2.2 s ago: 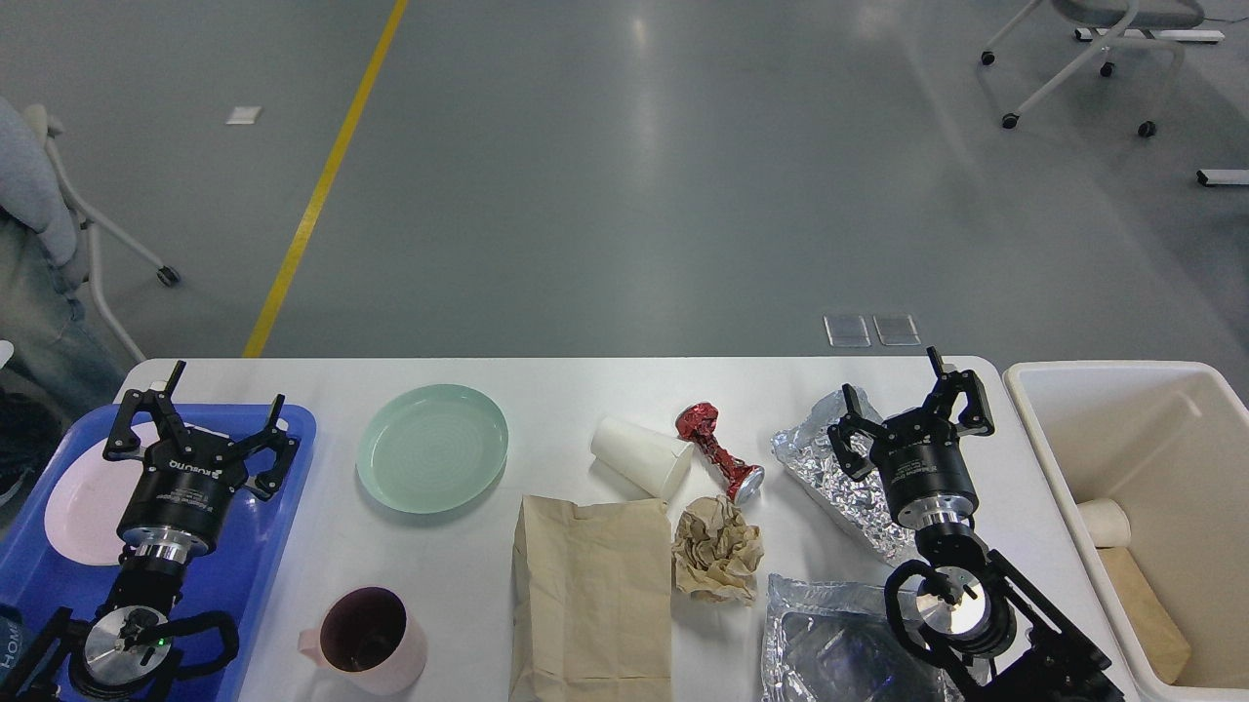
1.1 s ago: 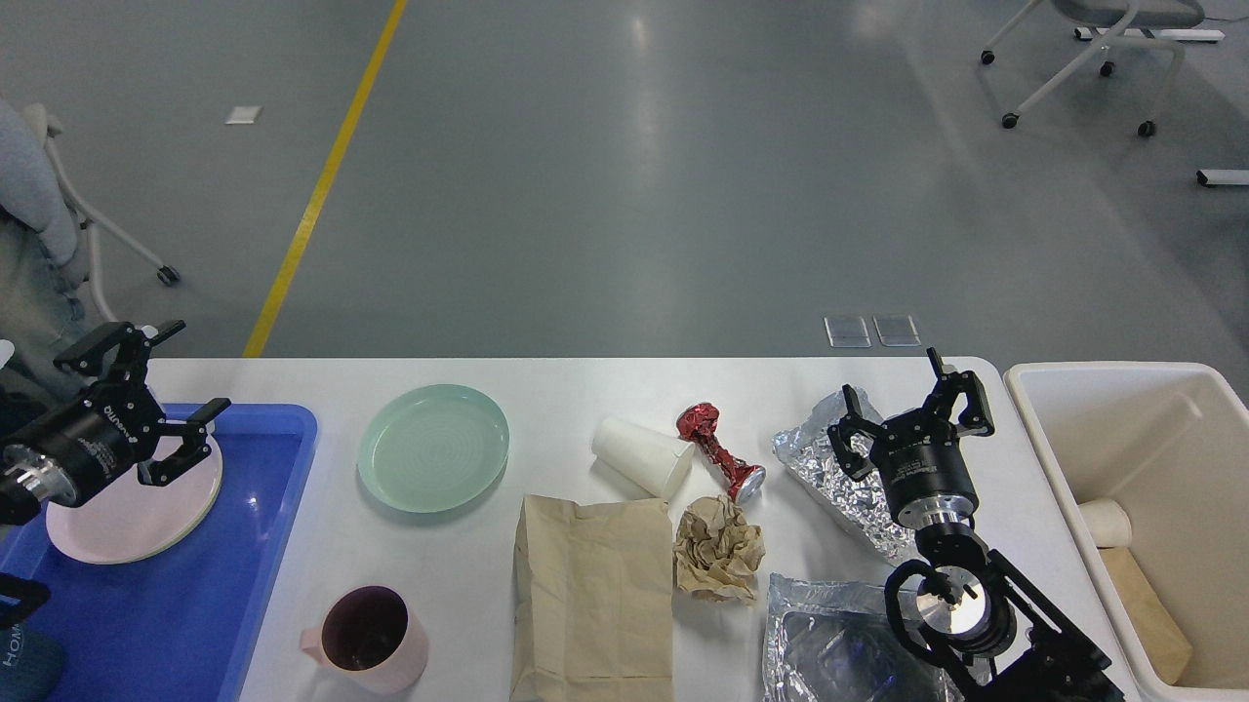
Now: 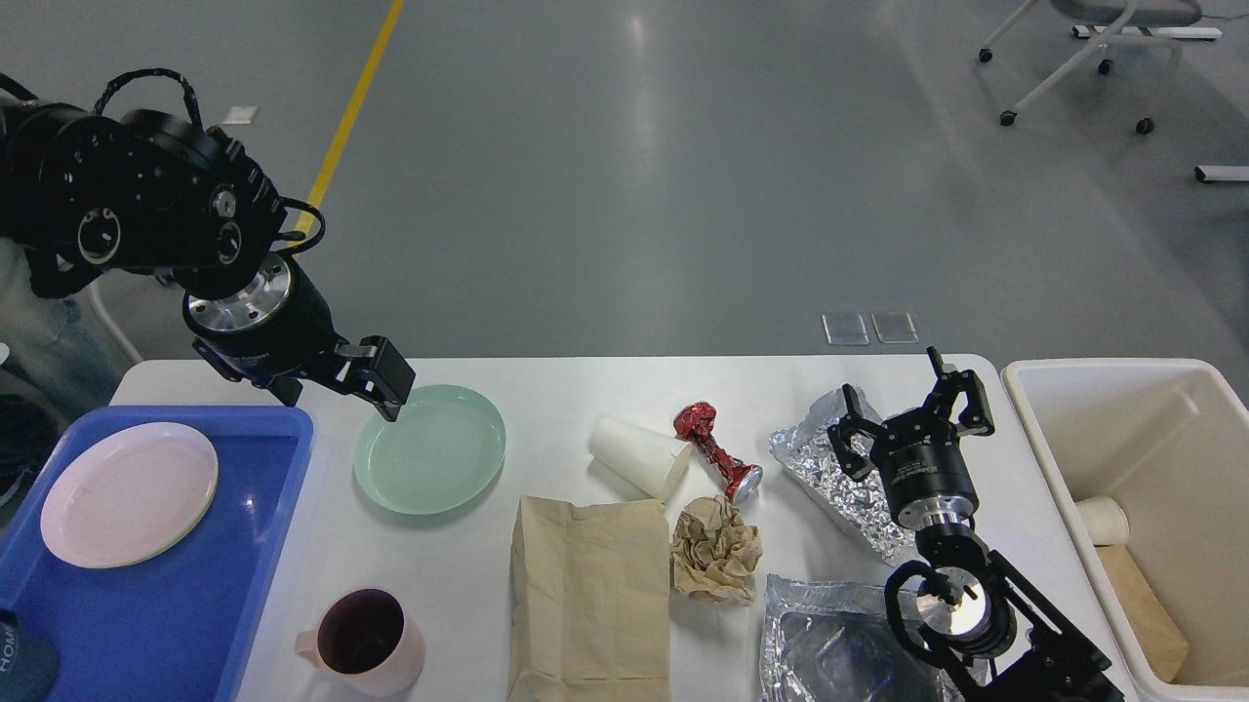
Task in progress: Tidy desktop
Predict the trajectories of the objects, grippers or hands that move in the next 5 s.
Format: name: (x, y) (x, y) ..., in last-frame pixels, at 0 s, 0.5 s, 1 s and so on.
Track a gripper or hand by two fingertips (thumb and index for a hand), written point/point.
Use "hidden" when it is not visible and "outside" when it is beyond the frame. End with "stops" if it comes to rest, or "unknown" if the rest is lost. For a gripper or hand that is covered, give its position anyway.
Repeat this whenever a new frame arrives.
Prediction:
pink mug: (365, 642) (365, 642) (365, 642) (365, 642) (365, 642) (365, 642) (365, 630) (344, 591) (304, 500) (219, 418) (64, 447)
robot's left gripper: (389, 407)/(298, 392) (376, 358)/(253, 363) (370, 416)/(255, 431) (389, 539)/(299, 527) (362, 597)/(297, 559) (355, 626)/(319, 605) (345, 615)/(345, 615) (336, 590)/(336, 590) (241, 479)/(241, 479) (232, 400)/(232, 400) outside

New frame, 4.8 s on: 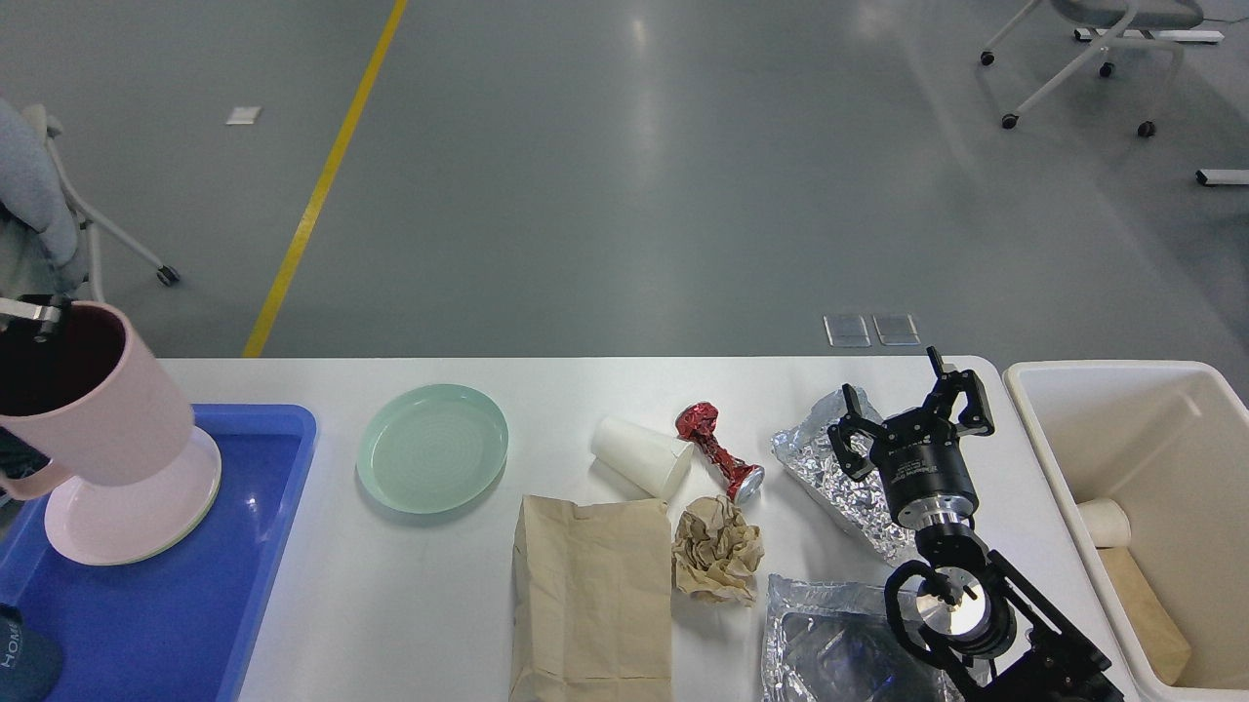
pink mug: (88, 396) (21, 539) (83, 592) (125, 630) (133, 638) stops
robot's left gripper: (38, 409)/(35, 409) outside (38, 612)/(37, 612) (104, 640)/(53, 664) (118, 629)/(22, 673) (93, 519)/outside (312, 387)/(181, 393) (342, 371)/(205, 386) (370, 383)/(273, 400) (349, 450)/(288, 513) (362, 468)/(320, 534)

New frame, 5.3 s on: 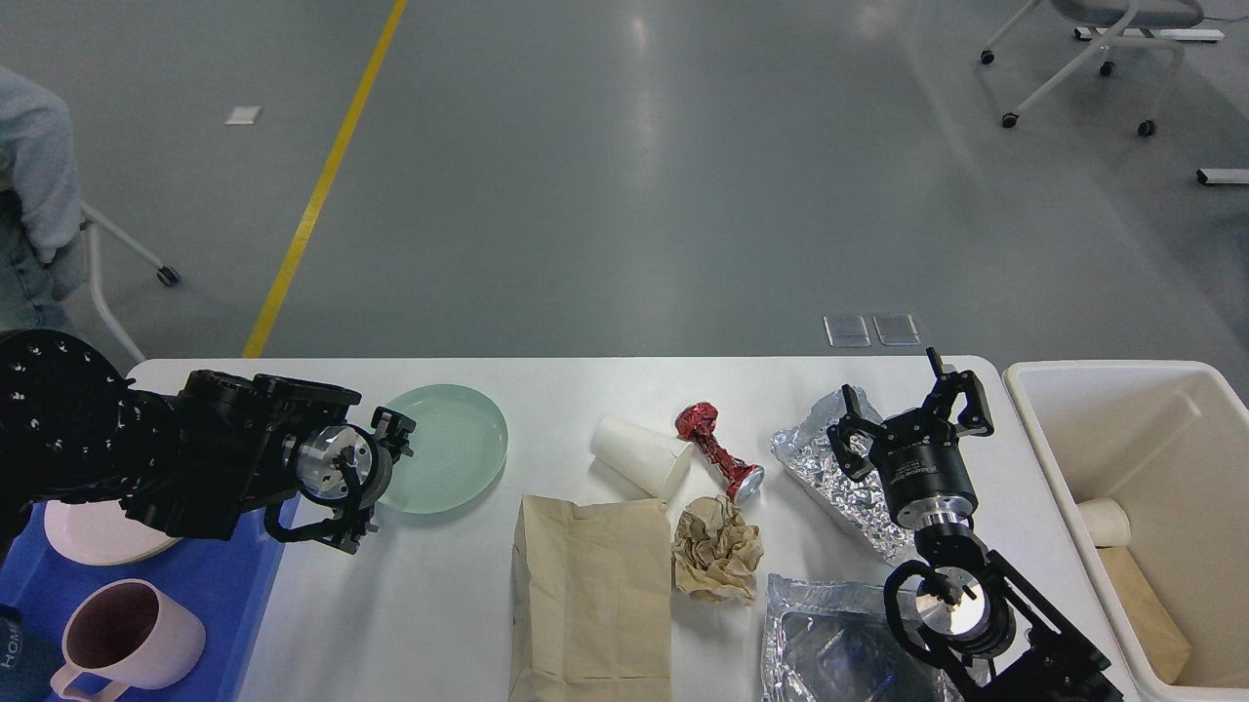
light green plate: (433, 449) (433, 449) (433, 449) (435, 446) (435, 445) (438, 434) (449, 383) (450, 344) (367, 324) (230, 355) (100, 432)
person's hand: outside (69, 271)/(79, 286) (86, 289)/(99, 303) (88, 299)/(102, 313) (88, 302)/(103, 316) (88, 301)/(105, 314) outside (80, 312)/(107, 308) outside outside (76, 312)/(105, 310)
robot's left gripper: (395, 462)/(362, 526) (411, 470)/(394, 516) (408, 496)/(398, 527) (411, 499)/(406, 515) (415, 508)/(412, 517) (413, 509)/(413, 509) (417, 478)/(417, 478) (350, 358)/(350, 358) (269, 328)/(269, 328) (7, 385)/(7, 385) outside

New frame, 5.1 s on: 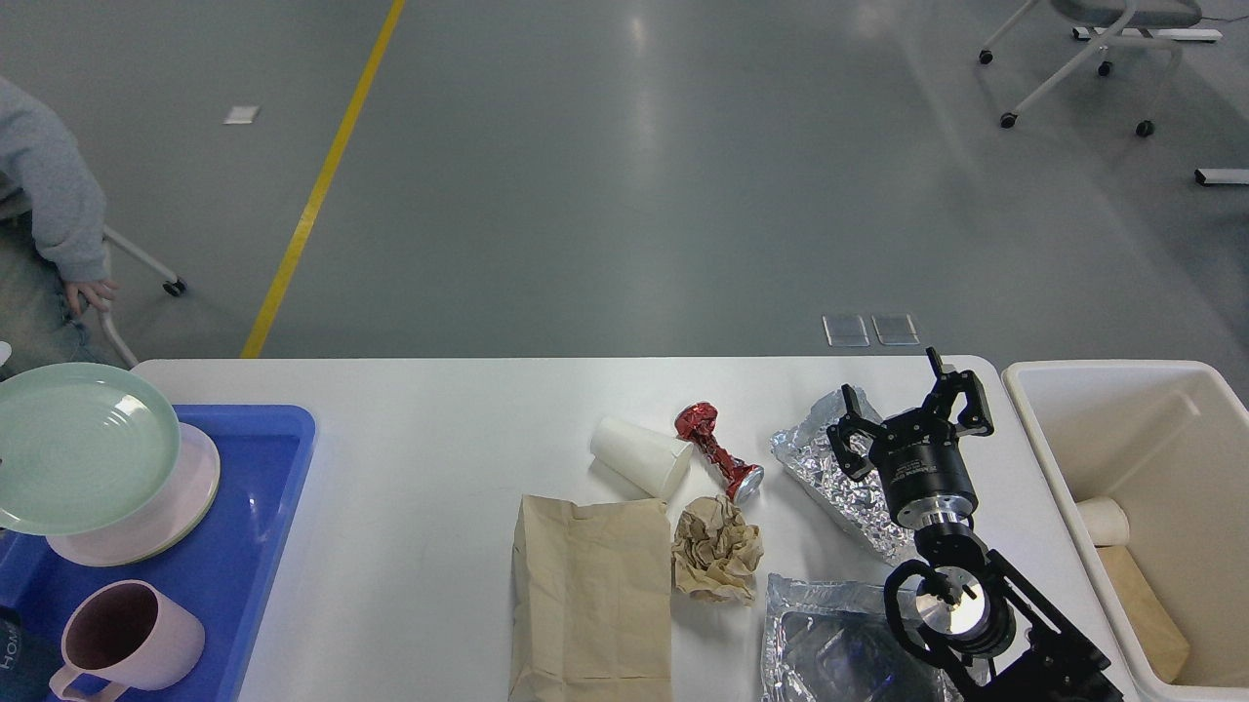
light green plate: (72, 449) (82, 476) (93, 485) (103, 479) stops
robot's left gripper: outside outside outside (9, 538)/(9, 538) (29, 544)/(29, 544) (34, 500)/outside (44, 483)/outside (91, 381)/(21, 441) (201, 333)/(124, 381) (307, 225)/(290, 305) (94, 54)/(186, 133)

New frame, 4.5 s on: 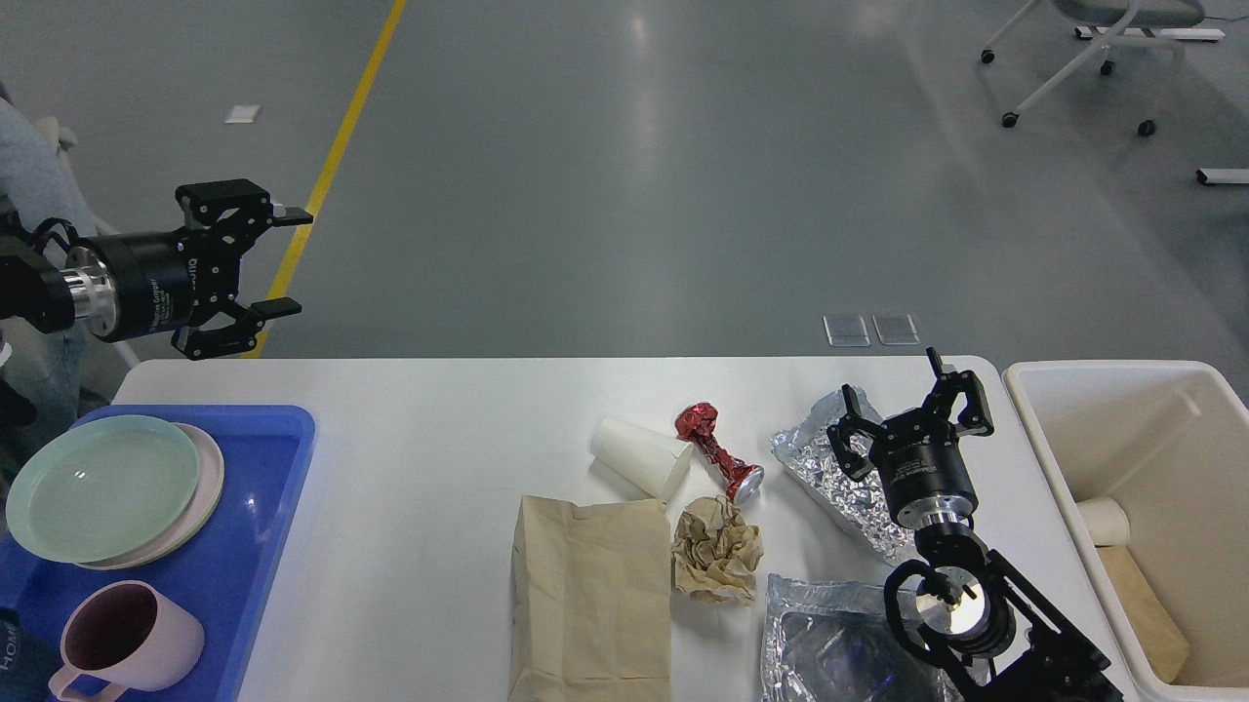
robot's left gripper: (310, 221)/(295, 302) (88, 56)/(181, 134) (49, 170)/(150, 218) (175, 260)/(259, 301) (238, 318)/(321, 350) (233, 326)/(318, 355) (227, 324)/(312, 353) (225, 324)/(311, 352) (222, 308)/(301, 348) stops

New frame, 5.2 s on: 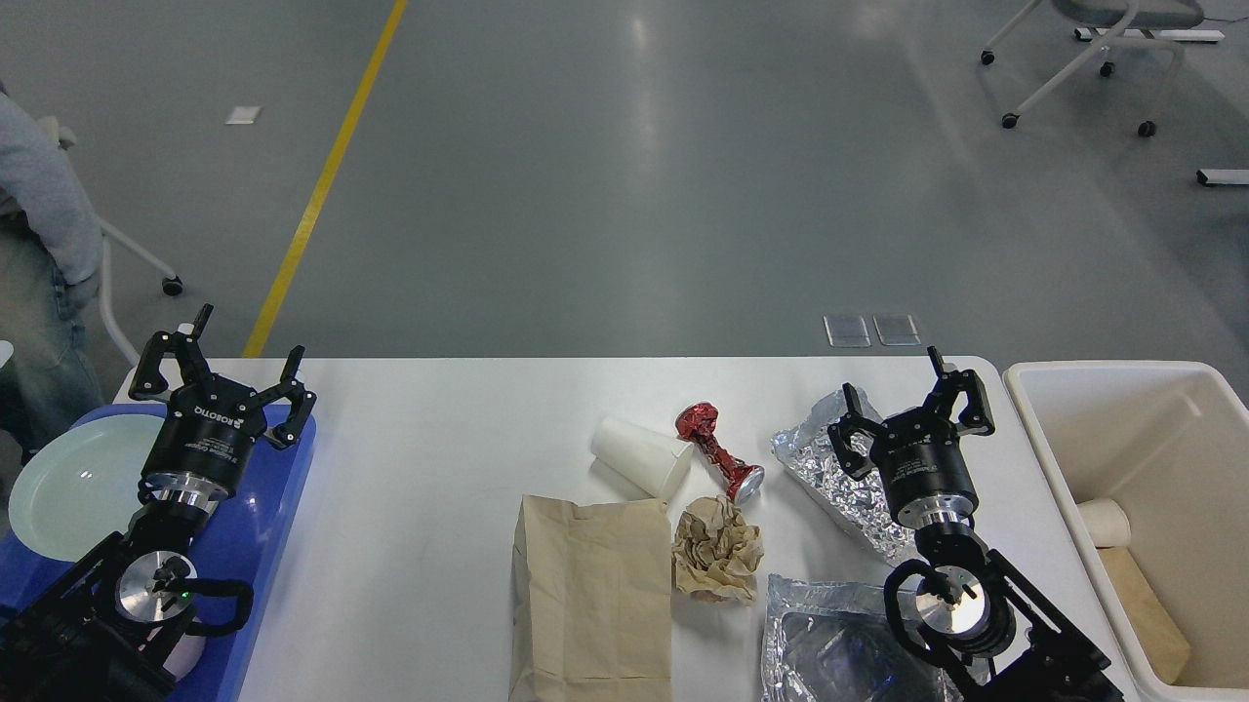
robot's right gripper: (930, 337)/(853, 372) (1012, 270)/(919, 299) (1077, 255)/(980, 292) (1095, 318)/(1001, 353) (1107, 372)/(1020, 408) (1024, 310)/(953, 359) (944, 246)/(922, 316) (768, 333)/(835, 372) (852, 355)/(969, 348) (838, 431)/(963, 419) (582, 569)/(678, 556)

